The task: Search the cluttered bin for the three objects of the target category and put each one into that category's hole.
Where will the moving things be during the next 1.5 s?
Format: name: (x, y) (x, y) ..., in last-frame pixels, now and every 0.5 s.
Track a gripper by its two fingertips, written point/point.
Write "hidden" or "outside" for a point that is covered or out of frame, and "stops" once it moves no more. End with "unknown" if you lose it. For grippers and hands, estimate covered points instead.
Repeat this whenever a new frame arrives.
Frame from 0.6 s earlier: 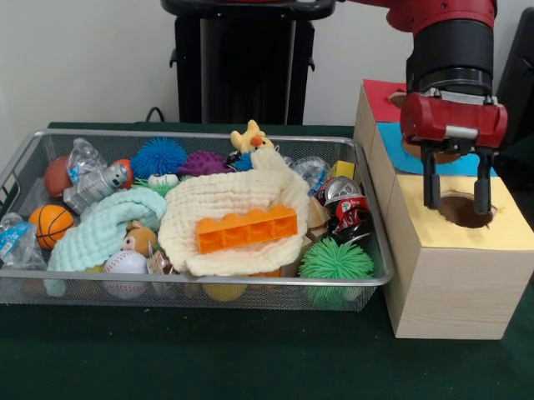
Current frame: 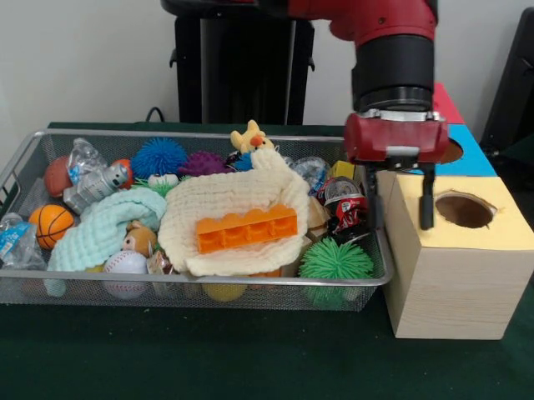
gripper: (425, 224)/(389, 223) (336, 230)/(300, 230) (326, 226)/(292, 227) (349, 234)/(322, 238)

